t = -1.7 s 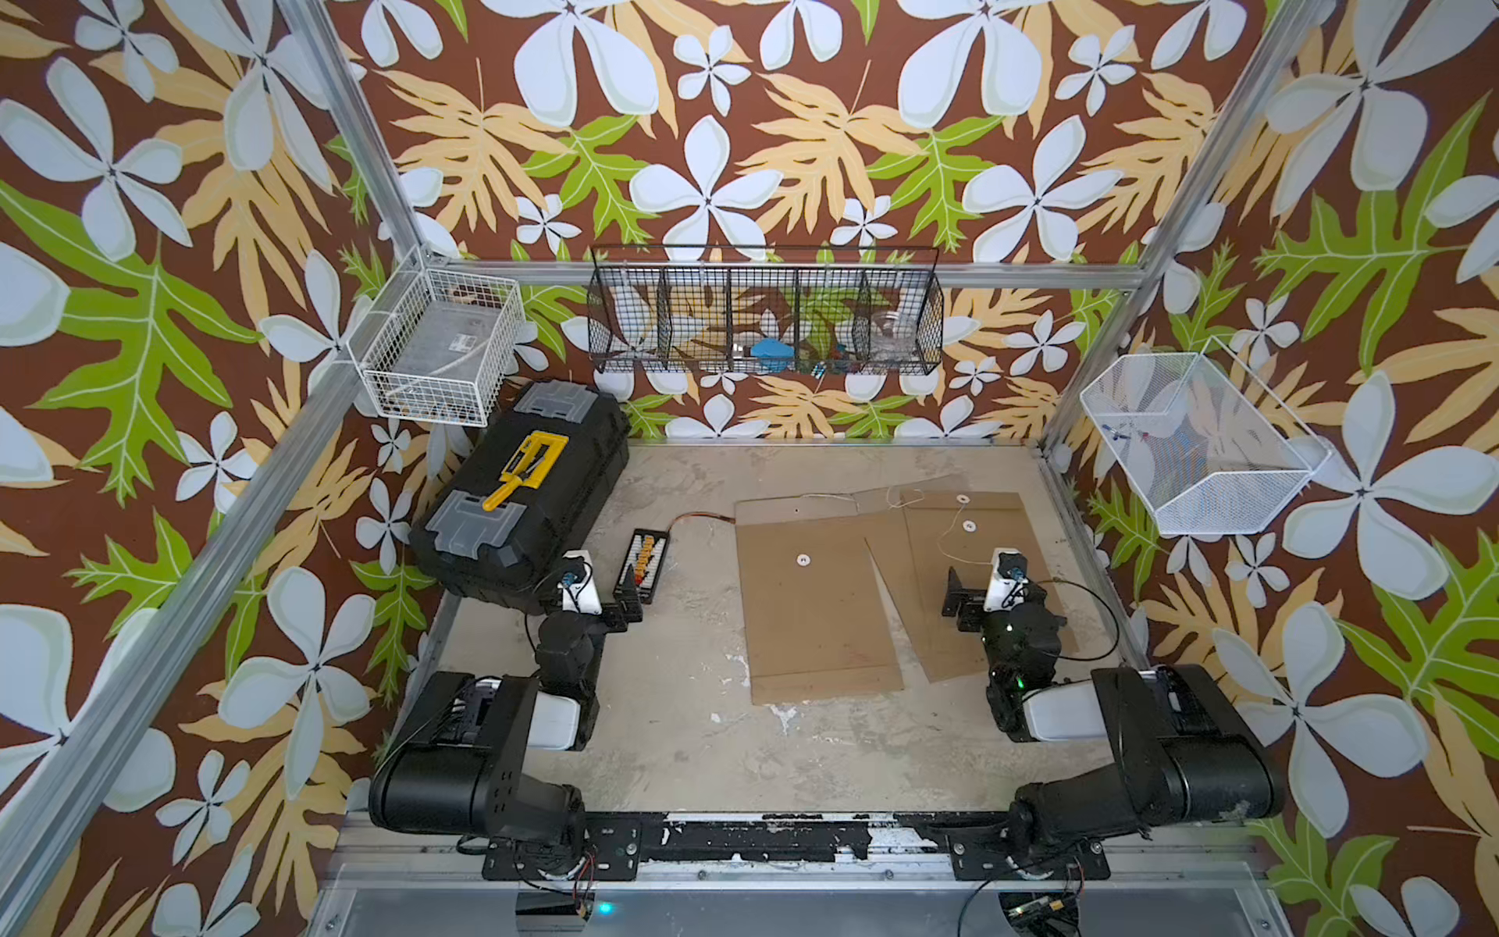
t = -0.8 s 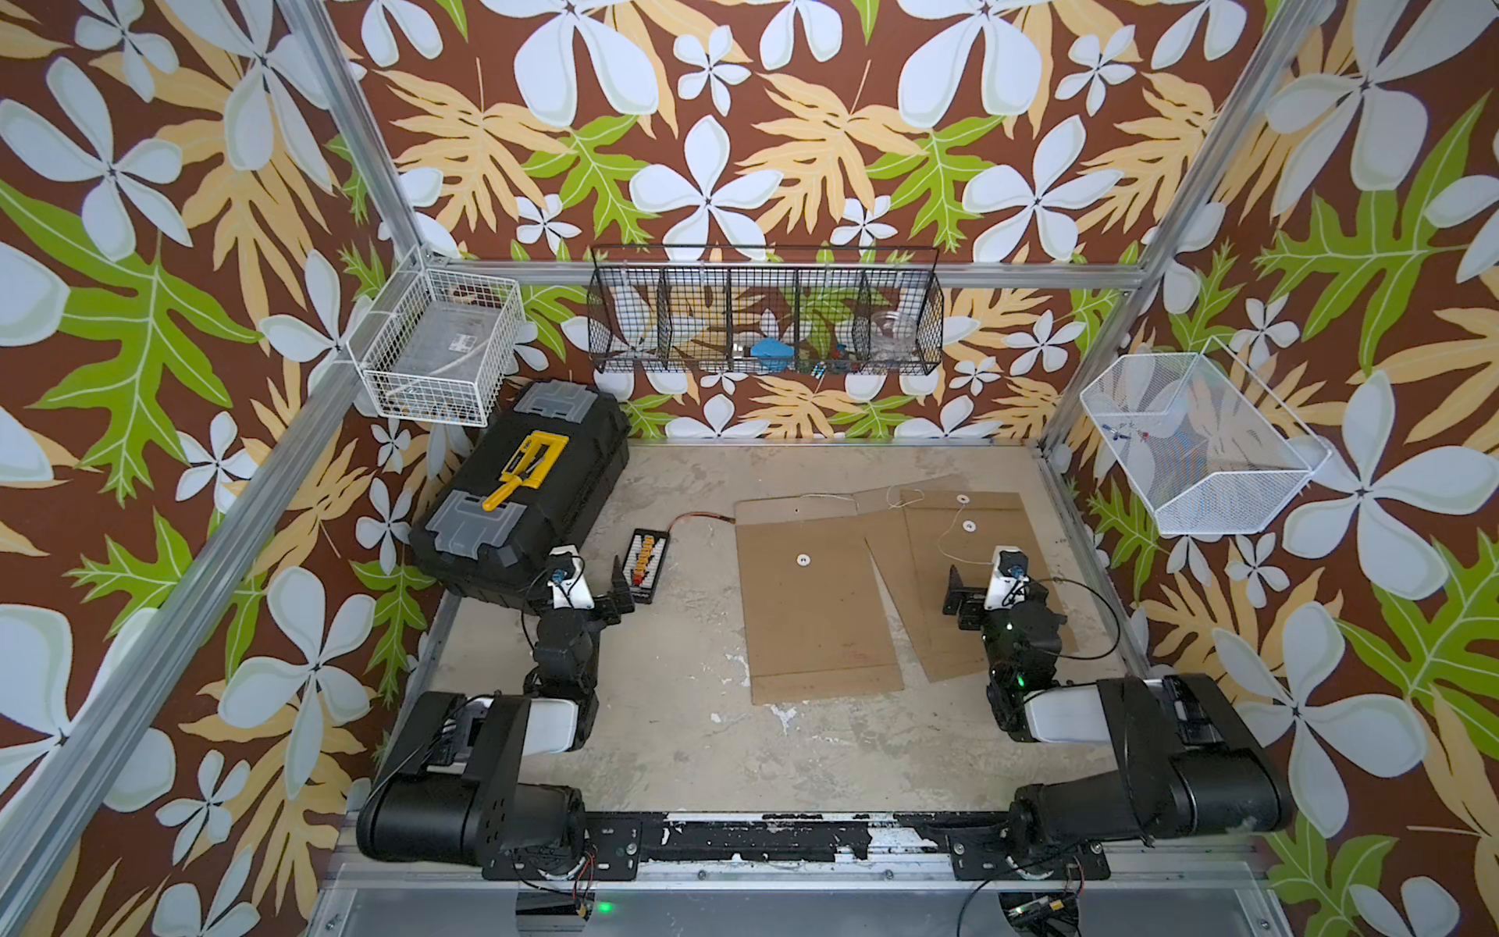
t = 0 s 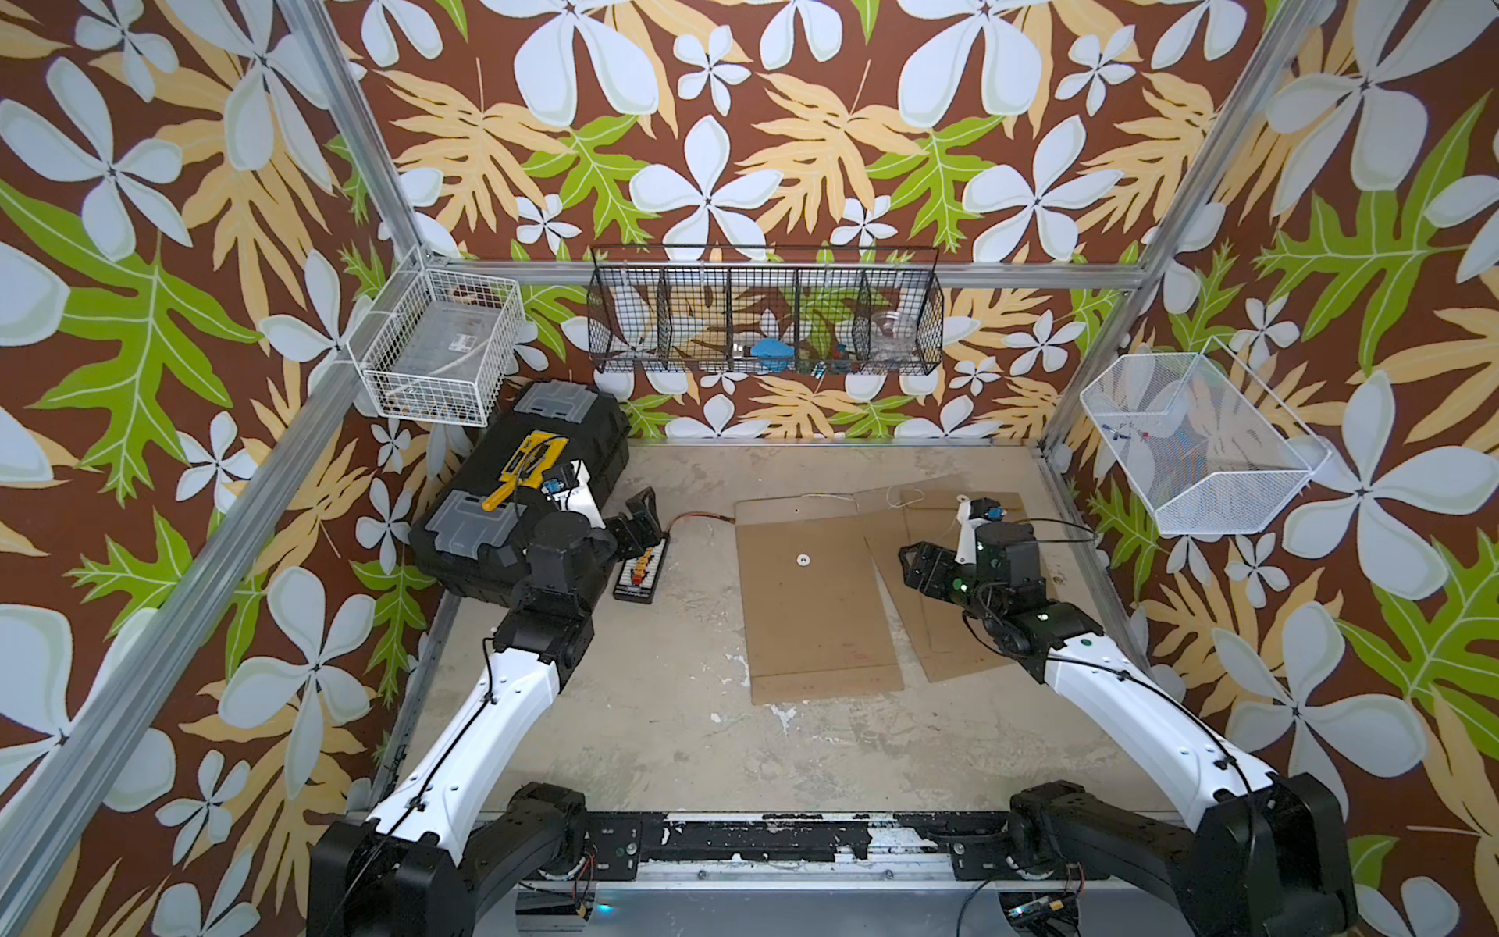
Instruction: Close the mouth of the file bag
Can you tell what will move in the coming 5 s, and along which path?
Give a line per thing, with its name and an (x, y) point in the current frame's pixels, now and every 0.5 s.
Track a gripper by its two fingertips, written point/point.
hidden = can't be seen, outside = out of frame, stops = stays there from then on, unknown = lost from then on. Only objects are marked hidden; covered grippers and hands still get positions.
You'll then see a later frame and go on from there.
brown paper file bag with string: (815, 595) (815, 595) (806, 596) (792, 597) (799, 609) (796, 605) (795, 590) (799, 552) (808, 522) stops
robot's left gripper: (600, 508)/(652, 494) (685, 570)/(731, 557) (726, 613)/(760, 601) (734, 626)/(764, 615) (739, 630)/(752, 625) (749, 610)/(750, 610) (755, 594)/(756, 593) (766, 545)/(767, 544) (762, 535)/(763, 534) (745, 542)/(746, 541) (727, 544)/(737, 534)
robot's right gripper: (902, 552)/(941, 565) (878, 588)/(905, 598) (860, 606)/(889, 615) (838, 593)/(857, 605) (843, 630)/(860, 643) (862, 613)/(886, 631) (851, 617)/(872, 643) (839, 594)/(847, 617) (862, 535)/(845, 555) (855, 538)/(850, 545) (858, 532)/(857, 532)

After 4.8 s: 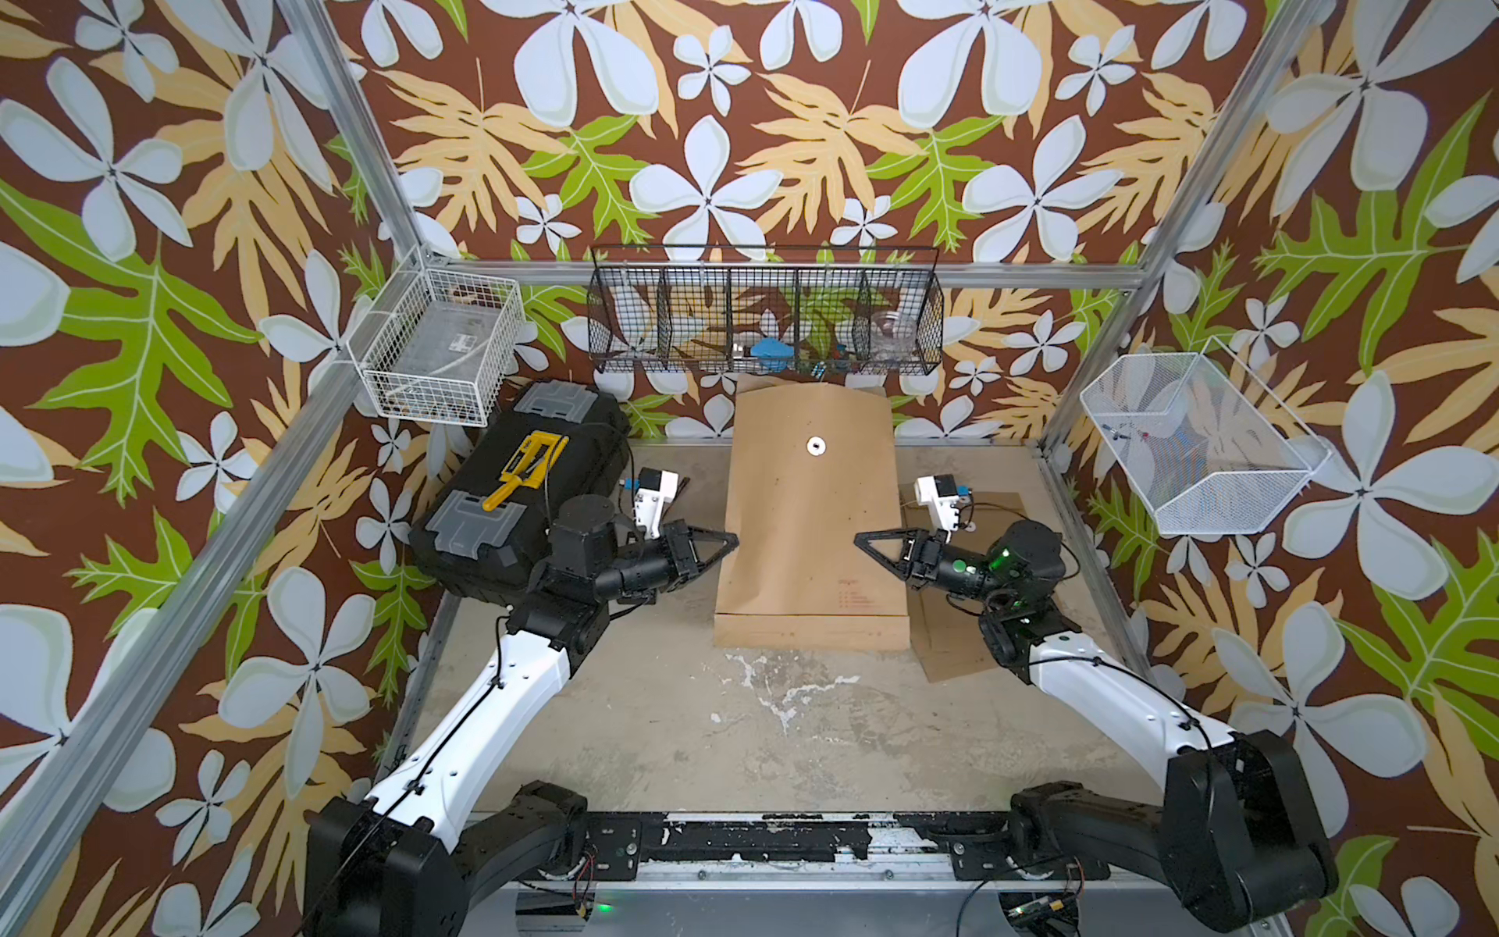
brown paper file bag with string: (813, 515) (809, 519) (806, 522) (803, 528) (800, 534) (769, 535) (741, 526) (777, 569) stops
robot's left gripper: (737, 542)/(738, 542) (718, 552)/(730, 530) (742, 526)/(747, 511) (737, 477)/(737, 472) (721, 456)/(721, 454) (713, 455)/(713, 455) (720, 491)/(720, 492) (731, 497)/(732, 498) (732, 497)/(732, 498) (723, 480)/(724, 489) (722, 476)/(723, 488)
robot's right gripper: (857, 538)/(857, 538) (860, 517)/(860, 517) (851, 535)/(851, 536) (853, 550)/(853, 550) (849, 556)/(849, 556) (858, 557)/(857, 560) (899, 479)/(905, 484) (854, 498)/(864, 492) stops

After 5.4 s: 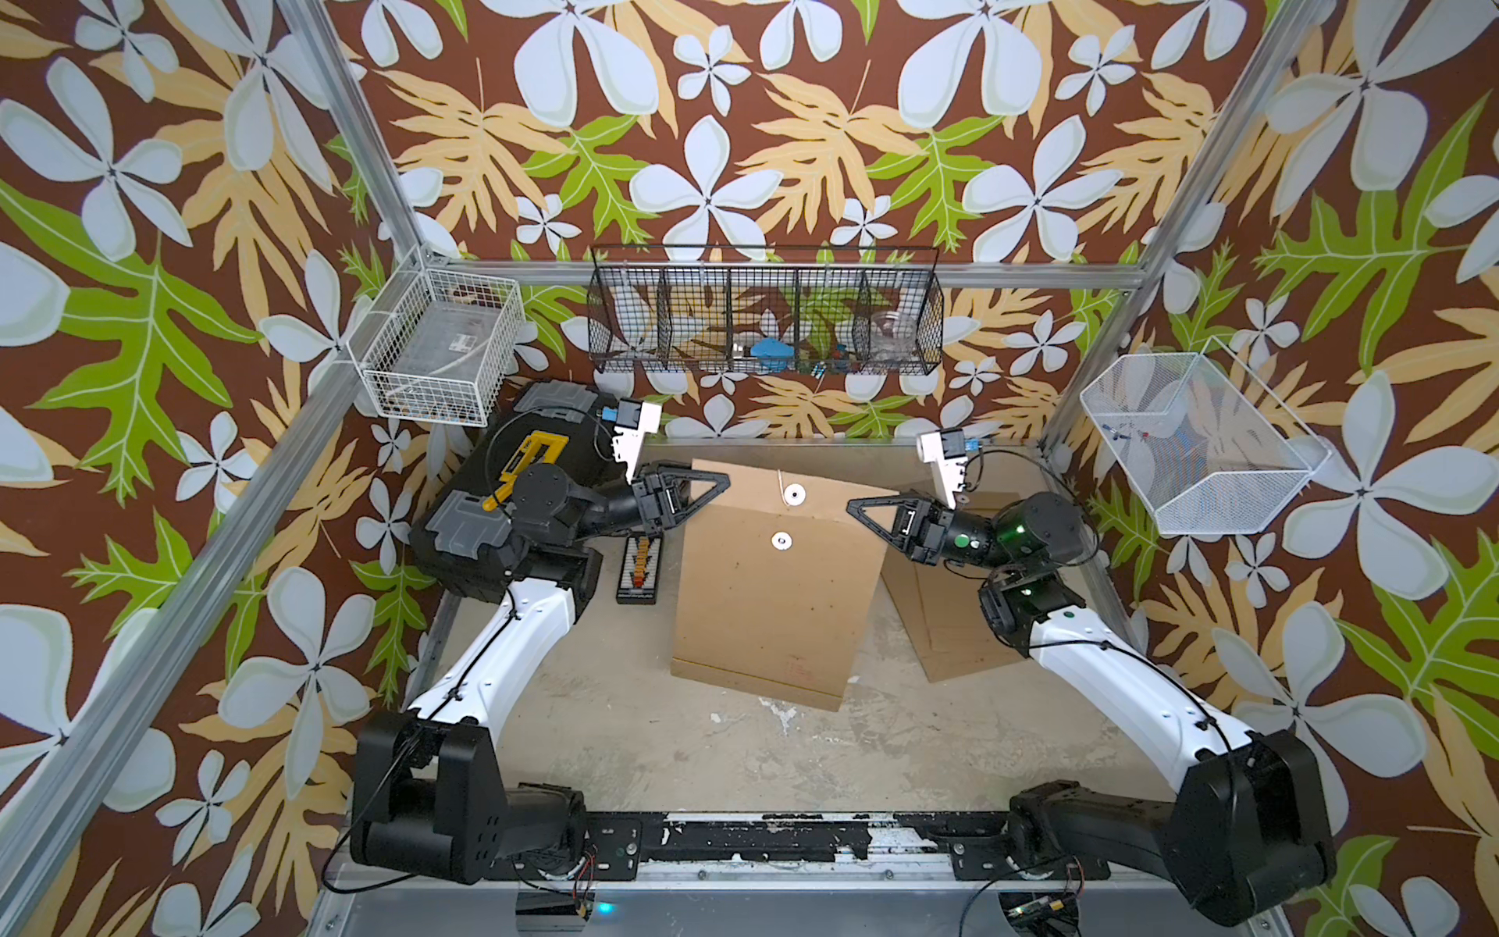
brown paper file bag with string: (778, 583) (778, 583) (764, 586) (738, 588) stops
robot's left gripper: (726, 475)/(727, 480) (728, 491)/(729, 498) (732, 490)/(732, 491) (721, 511)/(722, 512) (737, 518)/(738, 520) (747, 516)/(748, 518) (747, 516)/(748, 518) (742, 507)/(743, 508) (746, 514)/(747, 515) stops
robot's right gripper: (849, 504)/(849, 504) (850, 505)/(849, 505) (848, 510)/(847, 510) (859, 490)/(873, 495) (797, 522)/(815, 517) (765, 507)/(779, 503) (766, 506)/(769, 505) (766, 556)/(768, 555) (774, 516)/(785, 512) (761, 507)/(766, 505) (769, 529)/(770, 528)

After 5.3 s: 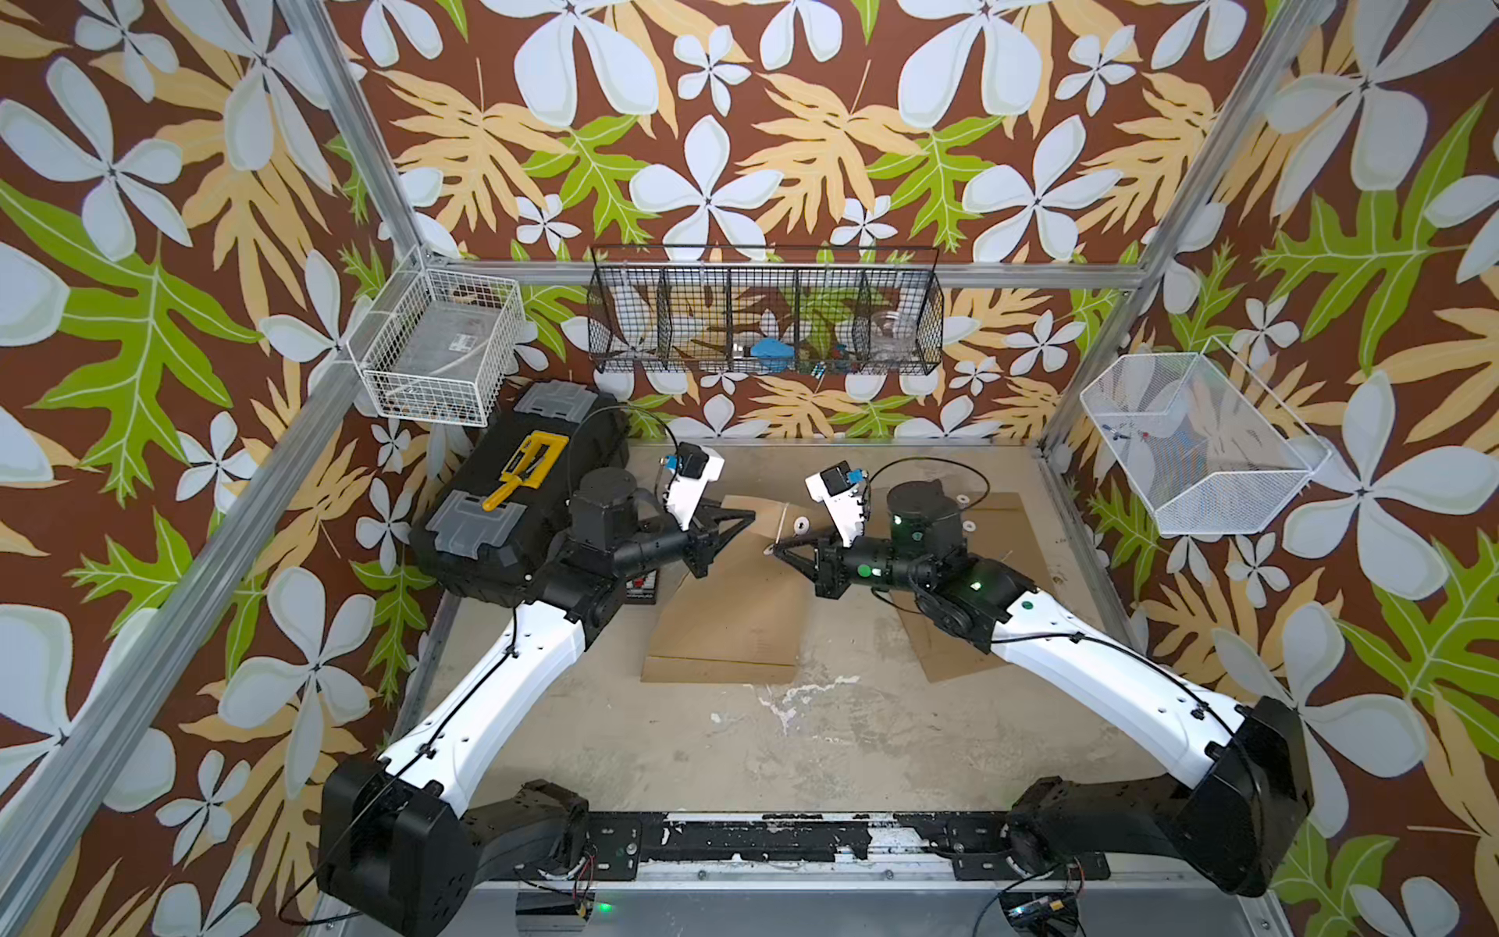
robot's left gripper: (752, 515)/(754, 516) (751, 513)/(752, 514) (753, 519)/(754, 520) (749, 510)/(751, 511) (740, 497)/(741, 498) (742, 510)/(743, 512) (740, 509)/(742, 510) (745, 510)/(746, 512) (744, 510)/(746, 511) (739, 505)/(740, 506) (731, 491)/(732, 492)
robot's right gripper: (774, 551)/(774, 551) (792, 540)/(801, 535) (775, 512)/(782, 511) (765, 533)/(766, 532) (773, 574)/(780, 569) (796, 532)/(821, 527) (814, 532)/(842, 528) (766, 504)/(785, 498) (777, 494)/(779, 494) (815, 526)/(816, 526) (817, 578)/(819, 577)

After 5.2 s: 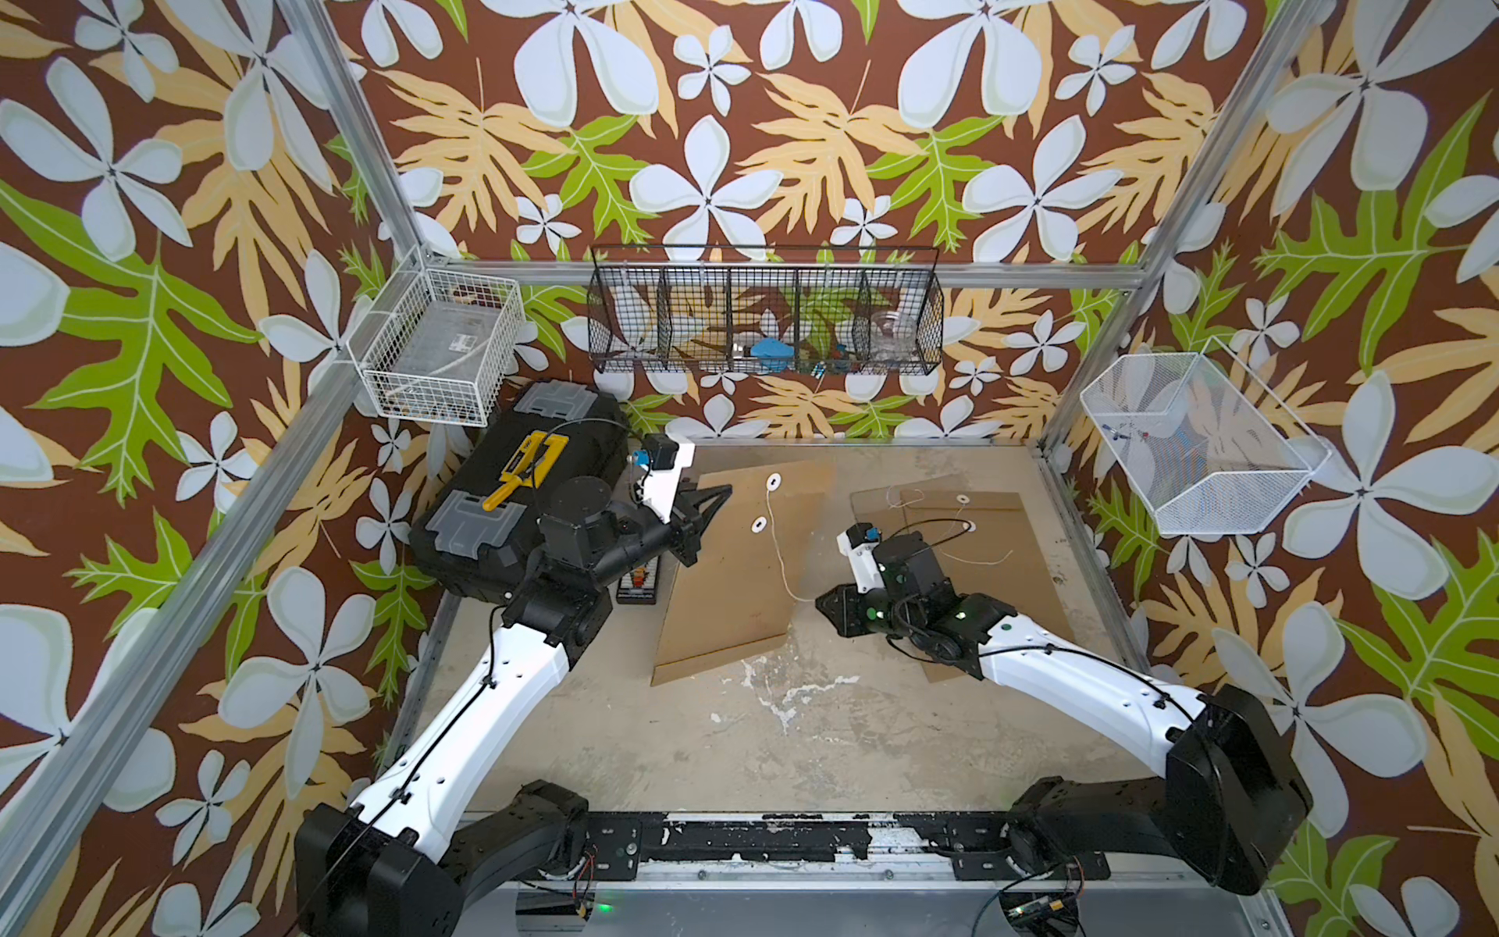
brown paper file bag with string: (738, 567) (736, 541) (734, 515) (742, 512) (749, 506) (755, 508) (751, 511) (752, 532) (756, 538) (753, 544) (743, 544)
robot's left gripper: (728, 488)/(730, 489) (725, 471)/(727, 473) (723, 450)/(725, 451) (726, 447)/(728, 448) (730, 444)/(731, 445) (729, 442)/(731, 444) (730, 438)/(732, 439) (735, 453)/(736, 454) (743, 462)/(745, 463) stops
robot's right gripper: (817, 604)/(826, 603) (828, 608)/(846, 604) (831, 608)/(860, 601) (803, 593)/(827, 576) (775, 560)/(796, 543) (772, 546)/(776, 543) (760, 582)/(761, 581) (737, 599)/(738, 598) (712, 617)/(713, 617) (715, 615)/(716, 614) (746, 598)/(747, 597)

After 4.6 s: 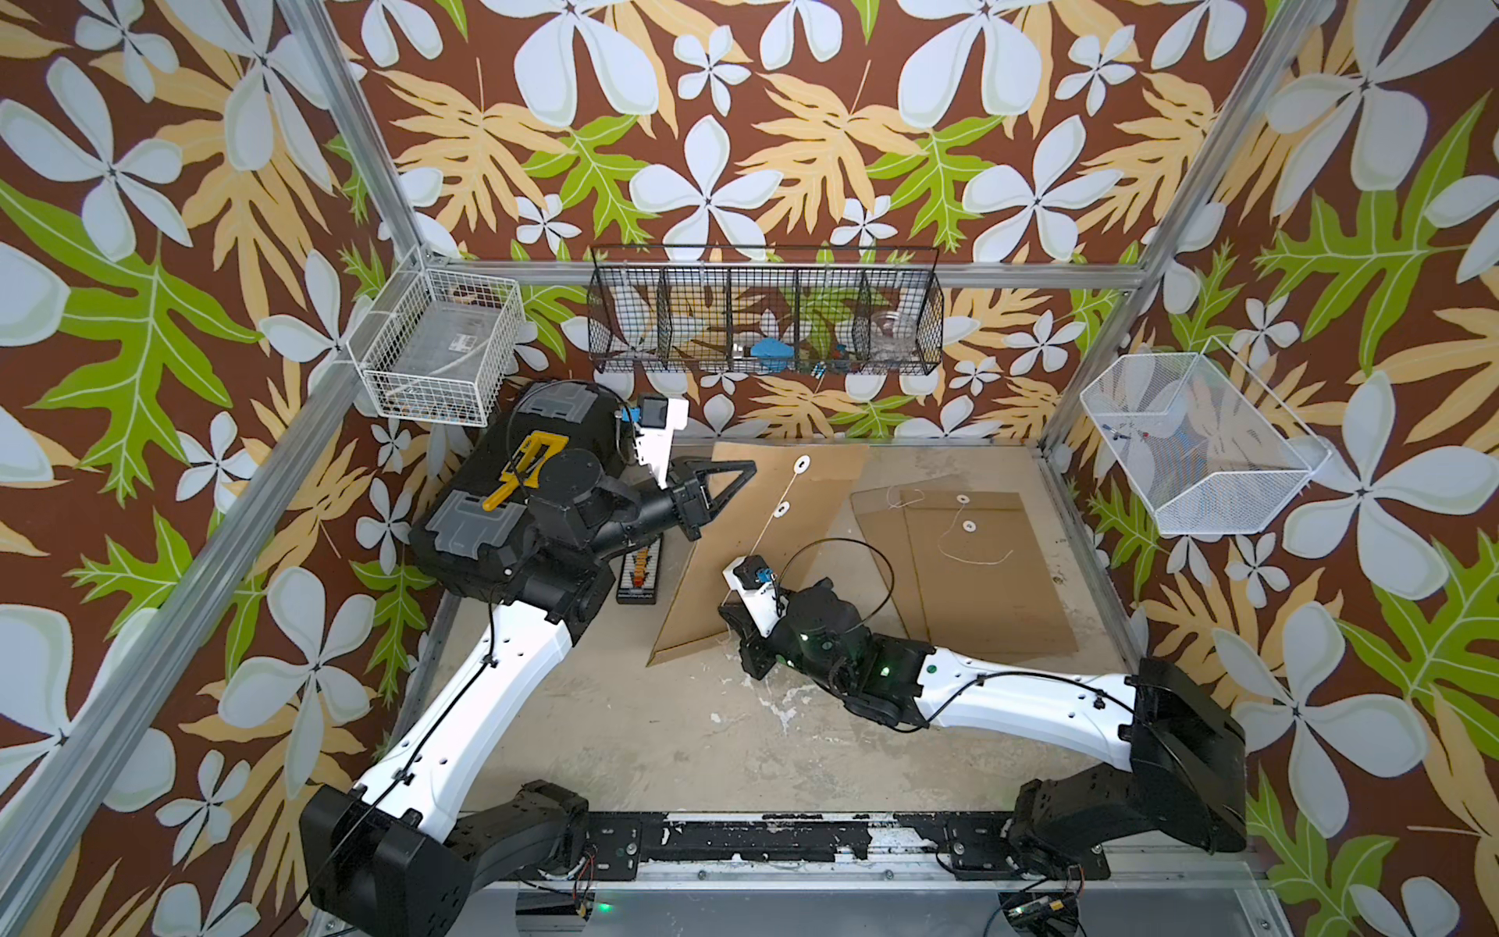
brown paper file bag with string: (752, 546) (740, 543) (735, 548) (733, 560) (731, 573) (731, 584) stops
robot's left gripper: (752, 465)/(754, 466) (738, 457)/(739, 458) (723, 461)/(724, 462) (723, 472)/(724, 473) (724, 488)/(725, 489) (724, 501)/(725, 502) stops
robot's right gripper: (720, 611)/(721, 610) (754, 596)/(755, 595) (800, 560)/(801, 559) (822, 537)/(822, 536) (841, 503)/(842, 502) (833, 479)/(834, 479) (817, 468)/(818, 468) (783, 470)/(784, 469) (753, 493)/(753, 493) (758, 507)/(758, 507) (767, 540)/(768, 539)

